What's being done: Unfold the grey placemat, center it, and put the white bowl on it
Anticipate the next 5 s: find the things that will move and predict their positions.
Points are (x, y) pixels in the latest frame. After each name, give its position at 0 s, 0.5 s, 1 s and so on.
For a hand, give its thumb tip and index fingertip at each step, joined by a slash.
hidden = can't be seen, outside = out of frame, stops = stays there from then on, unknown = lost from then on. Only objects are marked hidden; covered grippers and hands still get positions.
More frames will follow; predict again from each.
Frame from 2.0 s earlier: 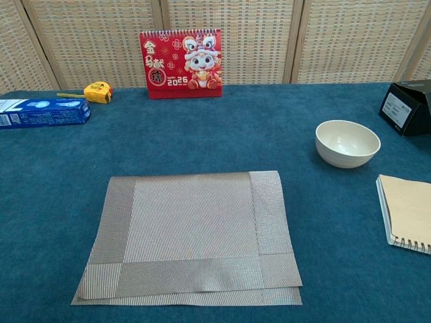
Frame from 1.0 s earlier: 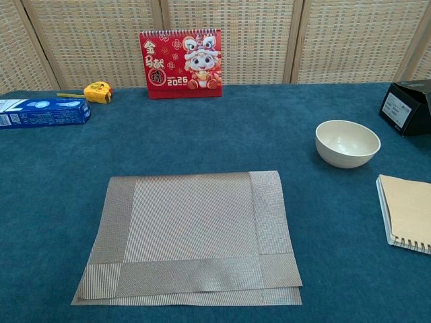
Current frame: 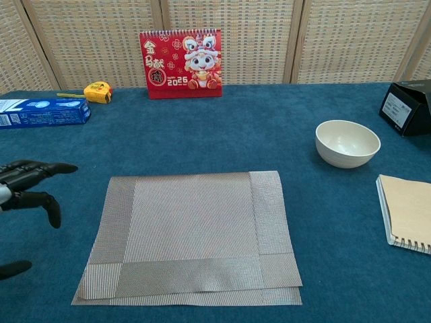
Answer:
grey woven placemat: (192, 233) (192, 233) (192, 233) (193, 232) (193, 231) (192, 231) (190, 229) (189, 220) (189, 209) (190, 201) (194, 191)
left robot hand: (30, 264)/(57, 227) (60, 290)/(81, 259) (74, 293)/(90, 268) (89, 292)/(102, 274) (94, 286)/(97, 283) (88, 277)/(91, 275) (92, 201)/(95, 199) (113, 129)/(116, 126) (139, 95)/(139, 91) (128, 95)/(134, 87) (118, 93)/(131, 71)

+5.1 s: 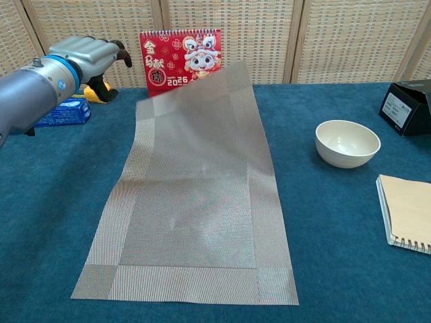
grey woven placemat: (195, 188) (194, 198) stops
left robot hand: (116, 92)/(130, 67) (66, 103)/(83, 49) (0, 121)/(4, 55) outside outside outside outside outside outside outside outside
right robot hand: outside outside outside outside (420, 270)/(389, 199) (360, 304)/(311, 232) (306, 314)/(265, 243) (292, 297)/(259, 234) (280, 294)/(250, 231) (277, 293)/(248, 225) (287, 294)/(254, 223)

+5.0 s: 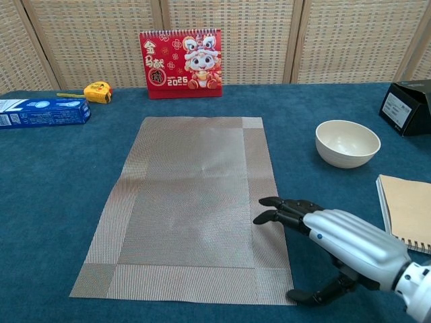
grey woven placemat: (193, 201) (193, 201) (193, 201) (192, 200) (192, 199) (196, 199) (202, 199) (221, 196) (265, 189) (310, 181) (314, 174)
white bowl: (347, 144) (347, 144) (347, 144) (347, 144) (347, 144) (347, 144) (347, 144) (347, 144) (347, 142) (350, 136) hidden
right robot hand: (287, 294)/(254, 223) (298, 304)/(261, 227) (293, 313)/(256, 233) (274, 302)/(245, 227) (264, 279)/(258, 253) (269, 278)/(267, 260) (279, 265)/(281, 251) (318, 229)/(320, 217) (386, 171)/(385, 158) (420, 115)/(419, 102) (412, 100)/(410, 87)

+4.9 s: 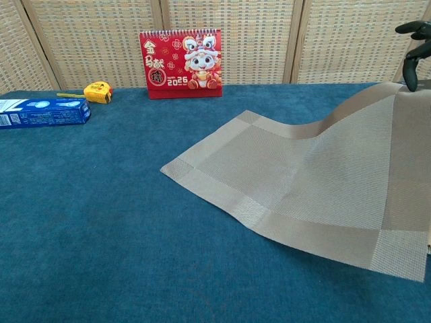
grey woven placemat: (314, 176) (316, 166) (320, 162) (318, 168) (311, 175) (310, 176) stops
left robot hand: outside outside outside outside outside outside (63, 151)/(95, 84) (115, 159)/(150, 101) (150, 178)/(187, 126) (163, 188)/(202, 140) (177, 176)/(206, 145)
right robot hand: (414, 104)/(412, 91) (406, 87)/(403, 75) outside outside outside outside outside outside outside outside outside

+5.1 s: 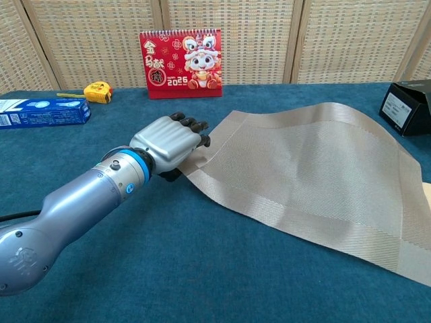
grey woven placemat: (308, 179) (296, 185) (280, 189) (247, 200) (220, 214) (210, 221) (207, 223) stops
left robot hand: (180, 172)/(207, 146) (185, 159)/(193, 149) (167, 152)/(175, 145) (130, 165)/(138, 160) (98, 214)/(113, 208) (62, 225)/(95, 185) (15, 209)/(59, 134) outside outside outside outside
right robot hand: outside outside outside outside outside outside outside outside (400, 153)/(380, 112) (368, 164)/(356, 131) (357, 160)/(352, 145)

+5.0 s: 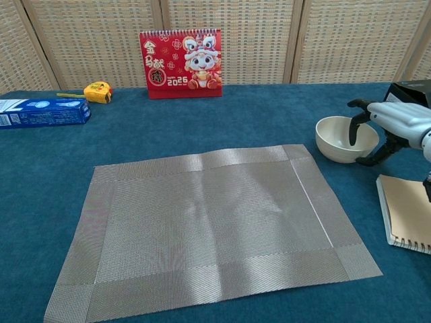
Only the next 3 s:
white bowl: (346, 139) (342, 137) (334, 144) (312, 155) (285, 165) (258, 175) (226, 194)
right robot hand: (357, 160)/(352, 145) (354, 155)/(350, 143) (347, 159)/(344, 146) (332, 168)/(326, 154) (308, 175)/(302, 158) (280, 186)/(276, 167) (246, 208)/(243, 186)

